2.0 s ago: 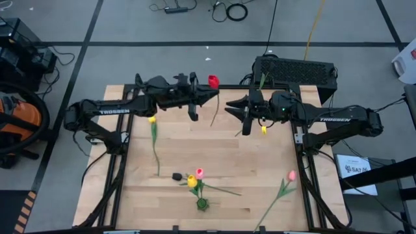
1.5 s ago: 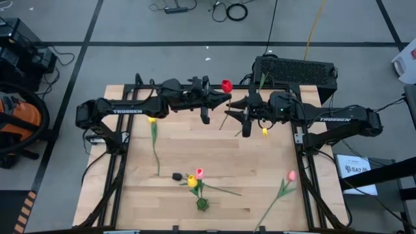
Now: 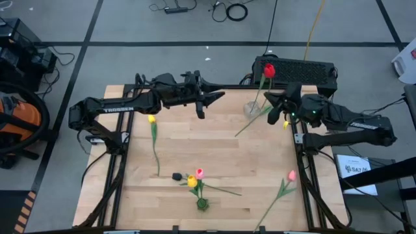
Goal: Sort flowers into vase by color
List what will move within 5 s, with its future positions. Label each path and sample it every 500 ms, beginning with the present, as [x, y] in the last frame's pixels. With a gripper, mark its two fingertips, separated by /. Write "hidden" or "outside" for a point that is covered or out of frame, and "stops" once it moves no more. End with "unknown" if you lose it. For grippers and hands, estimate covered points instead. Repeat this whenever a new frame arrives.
red tulip: [268, 86] [272, 85] [272, 84] [262, 88] [252, 92] [248, 92] stops
robot's left gripper: [223, 86]/[224, 93] [222, 88]/[223, 94] [222, 90]/[223, 96] [221, 90]/[223, 96] [222, 92]/[223, 98] [222, 92]/[223, 98] [211, 87]/[213, 92] [176, 84]/[181, 87] [173, 91]/[177, 94] [171, 97]/[176, 100] [173, 98]/[177, 102]
robot's right gripper: [265, 93]/[265, 93] [268, 90]/[268, 90] [267, 88]/[267, 88] [257, 89]/[257, 89] [251, 94]/[253, 93] [256, 92]/[260, 89] [267, 98]/[271, 95] [274, 118]/[279, 118] [279, 122]/[284, 122] [273, 119]/[277, 120] [271, 104]/[273, 108]

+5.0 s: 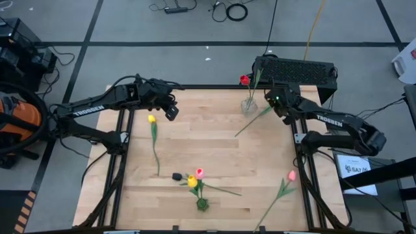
red tulip: [248, 92] [248, 92] [248, 92] [246, 92] [246, 91] [246, 91] [246, 90] [248, 87] [253, 85] [259, 86] [259, 86]
red tulip with leaves: [258, 116] [258, 116] [258, 116] [261, 117] [269, 103] [276, 88] [267, 81] [256, 85] stops
robot's right gripper: [271, 104]/[273, 108] [264, 108]/[266, 111] [264, 112]/[266, 114] [267, 112]/[267, 112] [277, 100]/[277, 100] [282, 84]/[282, 84] [270, 76]/[270, 76] [256, 79]/[256, 79] [256, 90]/[256, 90] [253, 87]/[255, 85] [267, 88]/[270, 85]

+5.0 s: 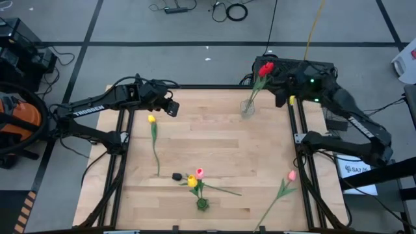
yellow tulip: [154, 143] [154, 143] [154, 143] [156, 143] [159, 143] [164, 141] [175, 144] [194, 181] [204, 194] stops
robot's left gripper: [170, 101]/[175, 103] [151, 113]/[157, 113] [151, 131]/[156, 131] [151, 138]/[156, 138] [155, 139]/[156, 139] [170, 136]/[170, 136] [176, 142]/[176, 143] [196, 186]/[196, 187] [209, 200]/[209, 200] [212, 190]/[212, 190] [208, 191]/[208, 192]
robot's right gripper: [267, 88]/[270, 85] [281, 116]/[284, 115] [279, 133]/[282, 132] [275, 132]/[278, 131] [269, 129]/[272, 128] [270, 131]/[273, 130] [273, 147]/[276, 146] [260, 147]/[262, 146] [253, 158]/[252, 155] [253, 163]/[252, 159] [252, 162]/[252, 159]

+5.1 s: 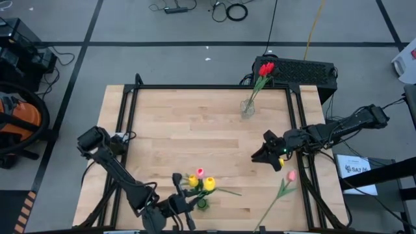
yellow tulip: [205, 192] [205, 199] [208, 202] [208, 206] stops
black tulip: [204, 185] [204, 185] [204, 185] [204, 185] [204, 185] [204, 185] [204, 185] [204, 185] [215, 174] [233, 156] [244, 135]
robot's left gripper: [207, 192]/[207, 193] [207, 200]/[208, 202] [208, 198]/[209, 205] [204, 201]/[205, 209] [191, 189]/[192, 198] [181, 161]/[183, 170] [180, 147]/[182, 154] [168, 139]/[170, 146] stops
robot's right gripper: [252, 161]/[252, 158] [251, 158]/[251, 155] [250, 157]/[250, 154] [250, 156]/[250, 153] [249, 157]/[249, 154] [234, 173]/[233, 170] [216, 181]/[217, 176] [207, 190]/[207, 183] [212, 178]/[212, 178] [235, 157]/[235, 157] [251, 137]/[251, 137]

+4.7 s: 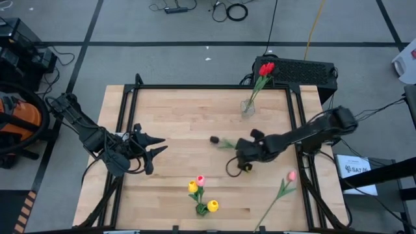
black tulip: [240, 149] [246, 125] [251, 102] [257, 78] [254, 75] [254, 76] [256, 79] [248, 78] [244, 79] [241, 82] [239, 84]
robot's left gripper: [166, 140]/[168, 146] [166, 139]/[168, 145] [172, 131]/[175, 137] [186, 115]/[188, 121] [188, 114]/[190, 120] [186, 108]/[187, 114] [186, 105]/[187, 111] stops
robot's right gripper: [243, 150]/[243, 150] [257, 121]/[257, 121] [260, 98]/[260, 98] [255, 83]/[255, 83] [243, 74]/[243, 74] [250, 81]/[250, 81] [253, 83]/[253, 83] [247, 80]/[247, 80] [244, 82]/[244, 82] [246, 81]/[248, 79] [248, 85]/[250, 83]

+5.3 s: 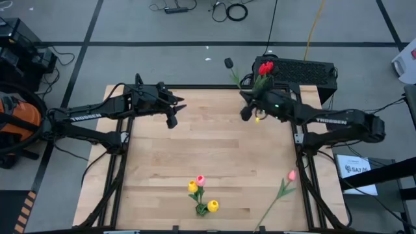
robot's left gripper: [184, 100]/[186, 105] [176, 98]/[179, 103] [174, 100]/[177, 105] [174, 100]/[176, 105] [173, 103]/[175, 109] [172, 104]/[174, 110] [184, 104]/[185, 110] [205, 97]/[206, 102] [215, 94]/[216, 99] [216, 102]/[217, 107] [202, 96]/[203, 101]
robot's right gripper: [240, 93]/[240, 92] [226, 85]/[226, 85] [239, 77]/[239, 77] [232, 84]/[232, 84] [235, 82]/[235, 82] [245, 78]/[245, 78] [255, 94]/[255, 94] [259, 122]/[259, 122] [252, 130]/[252, 130] [257, 130]/[257, 130] [258, 132]/[258, 132]

